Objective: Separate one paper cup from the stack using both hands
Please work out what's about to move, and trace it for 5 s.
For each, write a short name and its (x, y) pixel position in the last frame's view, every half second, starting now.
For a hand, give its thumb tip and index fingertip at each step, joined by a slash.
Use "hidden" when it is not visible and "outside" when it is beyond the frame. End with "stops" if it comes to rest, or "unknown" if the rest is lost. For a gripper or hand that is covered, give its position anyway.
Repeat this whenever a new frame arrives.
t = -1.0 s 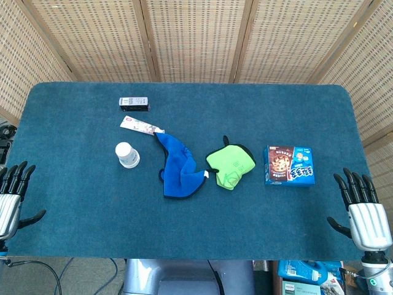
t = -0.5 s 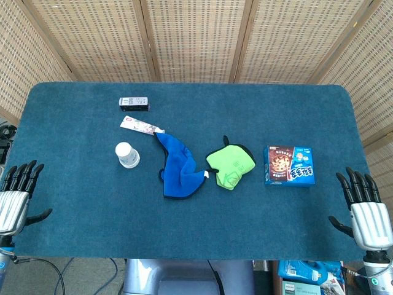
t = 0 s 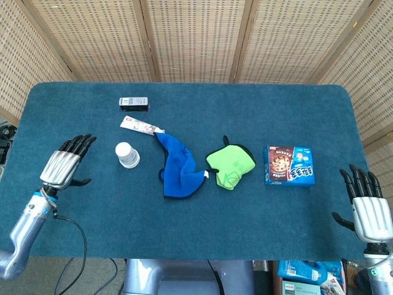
stack of white paper cups: (127, 155) (127, 155) (127, 155) (126, 154) (133, 153) (155, 158) (196, 164) (217, 167) (222, 167) (224, 168) (226, 170)
single white paper cup: (128, 157) (128, 157) (128, 157) (127, 156) (135, 154) (158, 160) (200, 166) (220, 169) (226, 169) (228, 170) (229, 172)
left robot hand: (91, 179)/(96, 138) (115, 166)/(125, 136) (123, 163)/(130, 137) (124, 162)/(128, 138) (129, 160)/(128, 139) (149, 164)/(148, 144) (189, 170)/(189, 150) (210, 172)/(211, 152) (217, 172)/(218, 153) (220, 174)/(220, 154) (221, 175)/(221, 156)
right robot hand: (333, 213)/(341, 170) (336, 212)/(345, 169) (337, 212)/(347, 168) (338, 211)/(347, 168) (330, 211)/(337, 168) (312, 198)/(307, 163) (290, 184)/(279, 159) (263, 178)/(250, 161) (245, 179)/(232, 163) (242, 178)/(230, 164) (241, 179)/(230, 166)

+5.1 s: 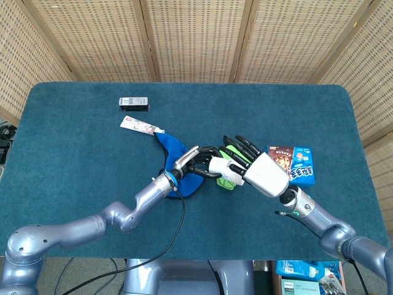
stack of white paper cups: (226, 170) (225, 170) (225, 171) (222, 170) (214, 165) (186, 154) (146, 147) (120, 159) (122, 166) stops
single white paper cup: (230, 172) (229, 172) (228, 173) (228, 174) (239, 173) (259, 174) (280, 180) (288, 187) (284, 197) (277, 212) (274, 215)
left robot hand: (221, 175)/(222, 156) (221, 176)/(222, 157) (220, 177)/(221, 157) (217, 176)/(218, 157) (210, 171)/(210, 152) (182, 160)/(182, 141) (142, 153)/(142, 134) (117, 166)/(119, 142) (110, 169)/(113, 133) (87, 172)/(82, 128) (49, 192)/(31, 148)
right robot hand: (241, 179)/(230, 166) (240, 179)/(229, 167) (236, 182)/(228, 171) (238, 183)/(233, 173) (248, 183)/(243, 173) (264, 182)/(259, 171) (276, 184)/(267, 171) (273, 193)/(260, 186) (273, 190)/(260, 180) (290, 189)/(281, 168) (325, 205)/(335, 164)

